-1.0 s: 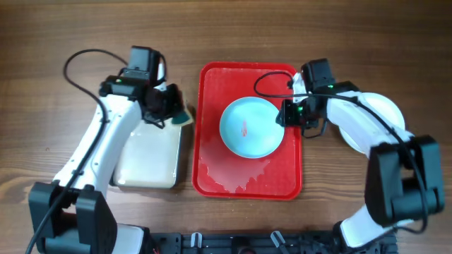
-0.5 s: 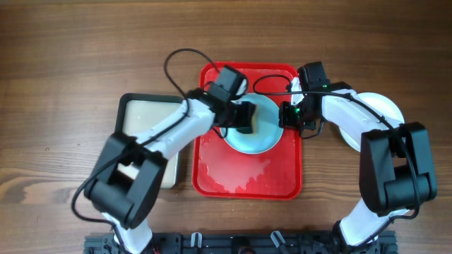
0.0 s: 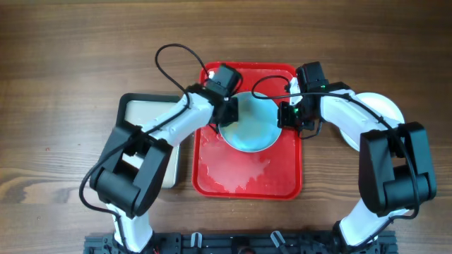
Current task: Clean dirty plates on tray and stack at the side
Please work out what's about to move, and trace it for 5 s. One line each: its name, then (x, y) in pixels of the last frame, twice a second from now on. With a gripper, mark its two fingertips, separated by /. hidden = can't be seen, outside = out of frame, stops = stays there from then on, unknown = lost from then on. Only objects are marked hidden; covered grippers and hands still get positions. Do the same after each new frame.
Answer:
light blue plate: (250, 121) (250, 123) (250, 124) (258, 119) (260, 116) (253, 115) (251, 109) (244, 109) (329, 94) (374, 119) (372, 122)
green and yellow sponge: (229, 114) (203, 116) (177, 119) (160, 137) (152, 148) stops
robot's left gripper: (228, 114)/(228, 114) (241, 131)/(241, 131) (193, 113)/(193, 113) (143, 146)/(161, 138) (133, 137)/(166, 121) stops
robot's right gripper: (280, 125)/(280, 125) (280, 126)/(280, 126) (279, 126)/(280, 126) (280, 127)/(281, 127) (291, 112)/(292, 112) (276, 116)/(276, 116) (272, 104)/(272, 104) (269, 105)/(270, 105) (339, 100)/(339, 101) (393, 139)/(399, 146) (343, 135)/(367, 149)

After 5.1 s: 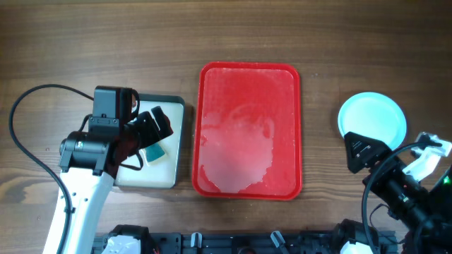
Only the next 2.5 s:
robot's left gripper: (133, 137)/(167, 121) (133, 137)/(167, 121) (133, 137)/(167, 121) (112, 132)/(146, 117) (119, 138)/(148, 131) (121, 138)/(151, 131)
robot's right gripper: (349, 134)/(370, 153) (333, 135)/(374, 127) (311, 138)/(347, 126) stops

